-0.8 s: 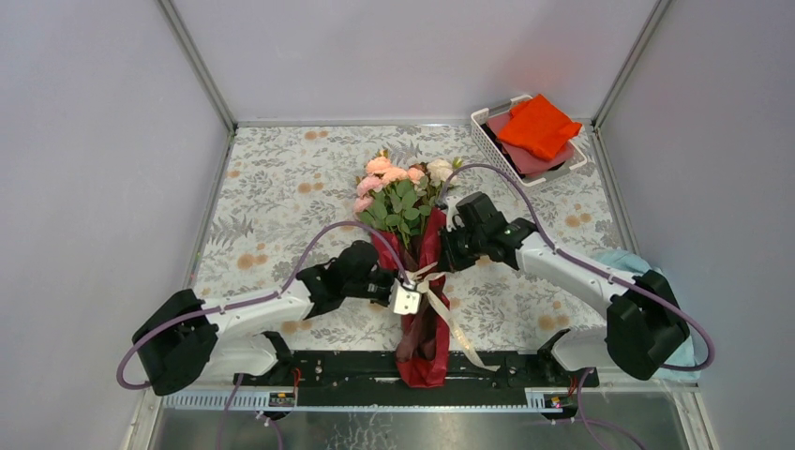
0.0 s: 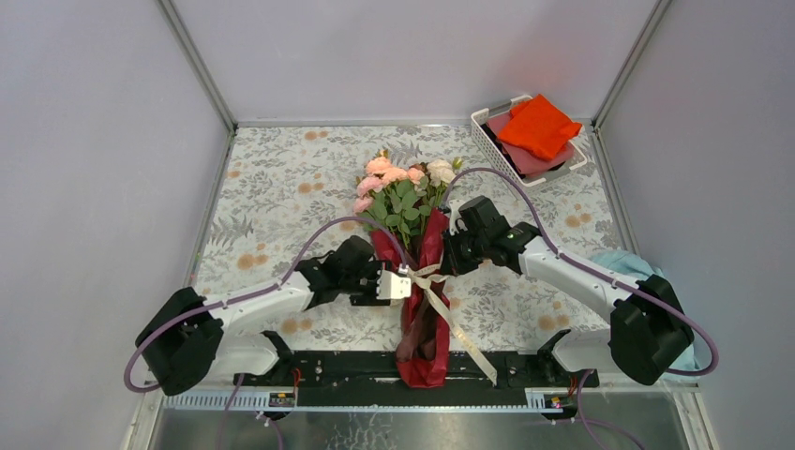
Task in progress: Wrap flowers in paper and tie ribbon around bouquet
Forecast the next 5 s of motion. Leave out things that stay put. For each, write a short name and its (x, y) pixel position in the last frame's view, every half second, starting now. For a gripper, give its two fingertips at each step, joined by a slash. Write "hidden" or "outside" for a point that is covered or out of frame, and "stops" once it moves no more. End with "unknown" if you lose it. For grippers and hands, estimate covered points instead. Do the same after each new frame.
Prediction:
cream ribbon: (442, 310) (442, 310) (442, 309) (440, 307) (438, 303) (431, 294) (426, 287) (424, 288) (421, 287) stops
robot's left gripper: (380, 277)/(379, 297) (388, 282)/(386, 304) (394, 285)/(391, 312) (398, 296)/(398, 298) (383, 289)/(383, 289) (369, 282)/(369, 282) (365, 277)/(365, 277) (364, 278)/(364, 278) (361, 277)/(361, 277) (344, 273)/(344, 273) (337, 271)/(337, 271)
robot's right gripper: (442, 271)/(442, 271) (442, 271)/(442, 271) (442, 272)/(442, 272) (442, 271)/(442, 271) (456, 270)/(456, 270) (467, 278)/(467, 278) (452, 269)/(452, 269) (431, 278)/(431, 278) (475, 300)/(475, 300) stops

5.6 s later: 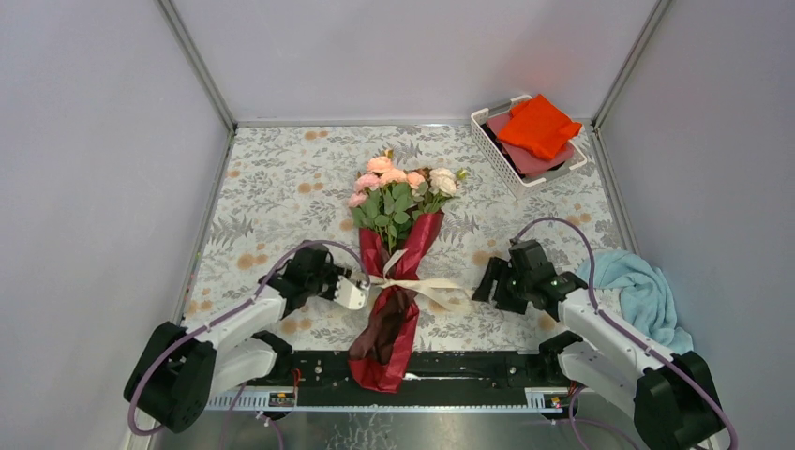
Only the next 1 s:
robot's left gripper: (334, 266)/(331, 278) (314, 218)/(339, 245) (286, 233)/(321, 241)
robot's right gripper: (473, 297)/(494, 305) (484, 211)/(519, 214) (503, 230)/(536, 237)

